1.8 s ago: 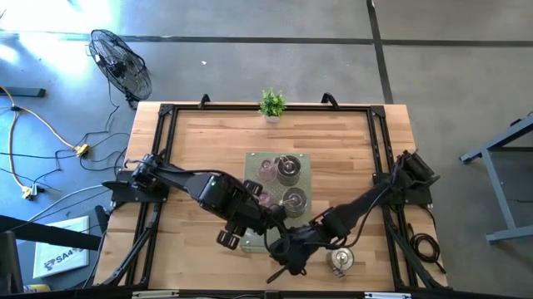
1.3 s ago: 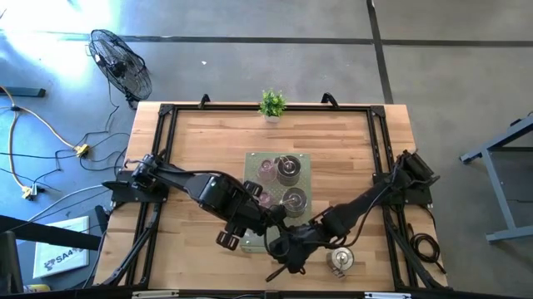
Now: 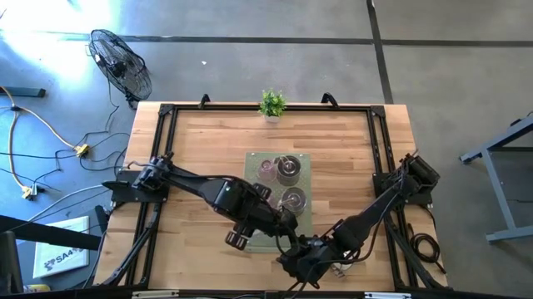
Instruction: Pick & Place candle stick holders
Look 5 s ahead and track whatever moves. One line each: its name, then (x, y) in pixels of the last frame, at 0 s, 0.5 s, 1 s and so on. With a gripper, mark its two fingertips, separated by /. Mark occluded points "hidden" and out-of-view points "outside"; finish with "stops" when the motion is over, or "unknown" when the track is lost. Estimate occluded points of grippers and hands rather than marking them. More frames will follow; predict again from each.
robot's left gripper: (259, 214)/(254, 225) (260, 216)/(255, 227) (267, 219)/(261, 230) (280, 232)/(273, 244) (259, 230)/(253, 244) (225, 201)/(223, 215) (204, 168)/(206, 183) (197, 158)/(201, 170) (198, 159)/(202, 171) (199, 161)/(203, 173) (199, 163)/(203, 176)
robot's right gripper: (276, 259)/(268, 235) (277, 258)/(269, 234) (277, 258)/(269, 234) (281, 255)/(278, 233) (302, 246)/(309, 218) (318, 254)/(325, 227) (329, 254)/(347, 239) (336, 257)/(359, 249) (332, 267)/(354, 258) (331, 264)/(352, 254) (331, 265)/(351, 255)

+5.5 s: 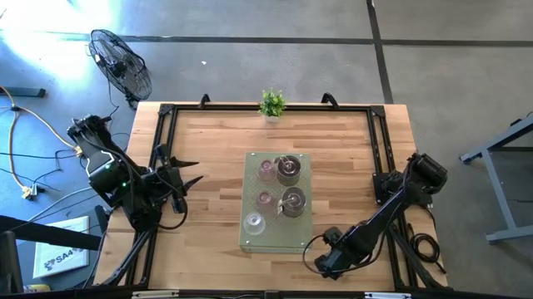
silver glass candle holder: hidden hidden hidden hidden hidden hidden (327, 250) (313, 246) (306, 241) (299, 239) (296, 236)
robot's right gripper: (328, 269)/(347, 257) (326, 269)/(345, 258) (325, 266)/(344, 256) (327, 262)/(344, 253) (326, 264)/(343, 255) (335, 262)/(354, 251) (324, 261)/(338, 244) (306, 261)/(315, 239) (305, 252)/(313, 230) (298, 250)/(304, 228) (296, 247)/(302, 225)

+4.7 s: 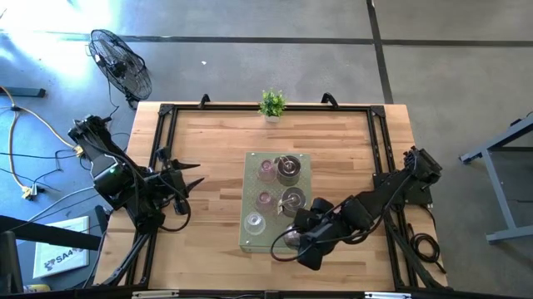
silver glass candle holder: (297, 238) (295, 236) (294, 232) (296, 233) (290, 226) (268, 227) (279, 234) (286, 239) (293, 237) stops
robot's right gripper: (297, 249)/(304, 227) (295, 247)/(302, 225) (293, 243)/(301, 223) (293, 245)/(302, 226) (291, 241)/(296, 217) (269, 245)/(270, 221) (280, 251)/(284, 227) (287, 255)/(293, 232) (285, 250)/(295, 230) (283, 245)/(298, 229) (282, 236)/(302, 227)

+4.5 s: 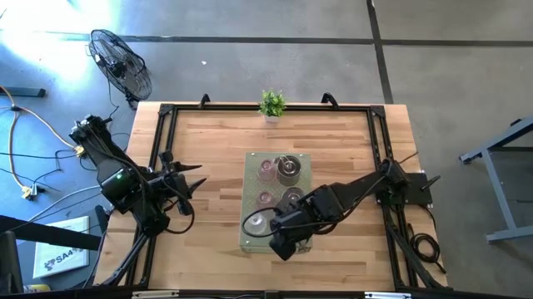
robot's right gripper: (283, 245)/(298, 229) (282, 236)/(302, 227) (284, 238)/(305, 232) (284, 233)/(306, 228) (284, 234)/(306, 229) (283, 232)/(305, 226) (282, 233)/(303, 226) (279, 233)/(303, 226) (277, 233)/(301, 227) (277, 227)/(301, 221) (278, 229)/(302, 223)

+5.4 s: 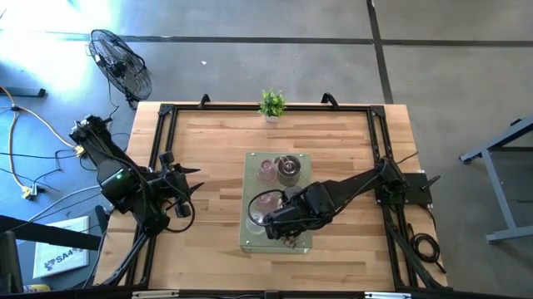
robot's left gripper: (201, 170)/(204, 182) (201, 171)/(204, 182) (200, 174)/(203, 186) (190, 197)/(189, 209) (187, 202)/(186, 213) stops

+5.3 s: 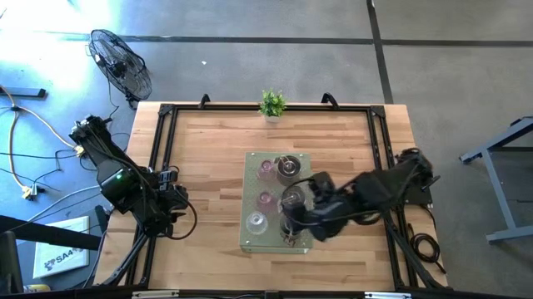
robot's left gripper: (187, 202)/(186, 213) (187, 202)/(186, 213) (193, 199)/(193, 211) (198, 189)/(199, 201) (204, 183)/(204, 189) (187, 148)/(187, 148) (173, 132)/(173, 132) (181, 149)/(181, 149) (189, 173)/(189, 173) (197, 197)/(197, 197) (198, 205)/(198, 205)
robot's right gripper: (290, 214)/(313, 207) (309, 198)/(326, 174) (309, 198)/(325, 172) (304, 209)/(316, 177) (305, 198)/(316, 172) (346, 167)/(347, 164) (381, 145)/(381, 144) (377, 137)/(377, 137) (365, 161)/(365, 161) (359, 181)/(359, 181) (348, 193)/(348, 193)

